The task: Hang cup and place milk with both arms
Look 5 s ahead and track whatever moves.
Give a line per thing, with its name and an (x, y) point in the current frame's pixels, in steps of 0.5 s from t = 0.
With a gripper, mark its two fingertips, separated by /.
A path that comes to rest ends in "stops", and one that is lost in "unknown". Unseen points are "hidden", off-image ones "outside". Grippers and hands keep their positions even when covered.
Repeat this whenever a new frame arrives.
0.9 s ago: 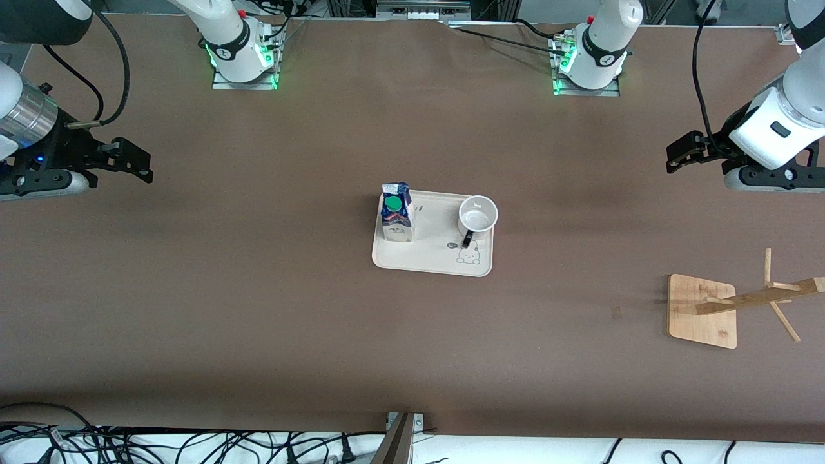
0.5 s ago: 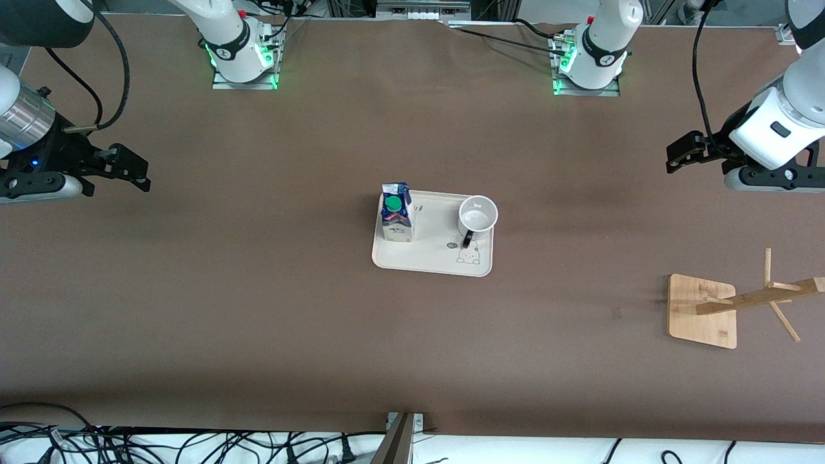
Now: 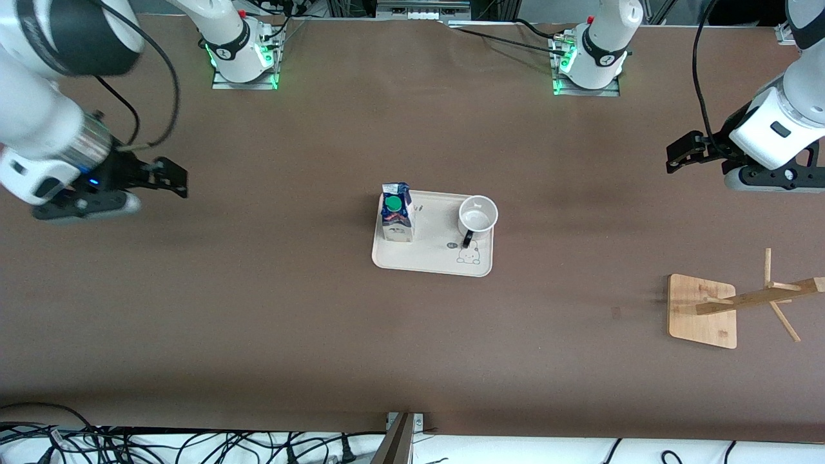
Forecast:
blue and white milk carton: (397, 213) (397, 213) (397, 213) (397, 213) (397, 213) (386, 216) (316, 219) (220, 226) (220, 228) (220, 220) (220, 219)
robot's left gripper: (669, 169)/(721, 171) (669, 169)/(720, 171) (669, 169)/(720, 171) (658, 162)/(709, 165) (658, 161)/(709, 164) (657, 161)/(709, 164) (656, 162)/(707, 165) (626, 161)/(676, 168) (517, 209)/(559, 218) (447, 213)/(483, 223) (443, 212)/(466, 218)
robot's right gripper: (136, 202)/(185, 195) (221, 206)/(265, 197) (336, 190)/(376, 190) (366, 194)/(405, 195) (376, 195)/(413, 196) (385, 202)/(399, 202) (295, 207)/(308, 206) (195, 216)/(207, 213) (202, 218)/(215, 215) (189, 220)/(221, 213) (167, 228)/(204, 221)

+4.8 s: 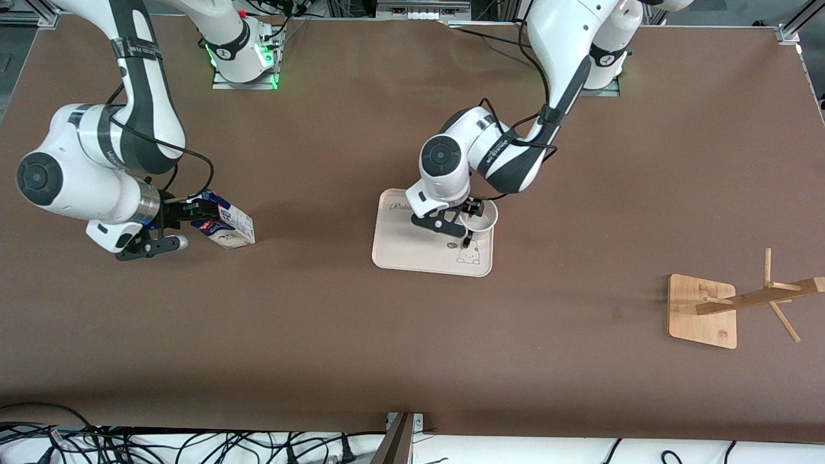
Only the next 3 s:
white cup with black handle: (477, 217) (477, 217) (510, 228) (630, 242) (730, 252) (762, 249) (775, 249)
robot's left gripper: (437, 208)/(468, 216) (451, 216)/(459, 217) (483, 233)/(486, 232) (641, 244)/(644, 244) (717, 248)/(719, 248) (743, 247)/(746, 247) (749, 244)/(760, 244)
robot's right gripper: (178, 225)/(215, 217) (135, 218)/(177, 209) (105, 186)/(154, 175) (126, 165)/(176, 154) (117, 167)/(168, 156) (107, 177)/(159, 167) (97, 176)/(151, 167)

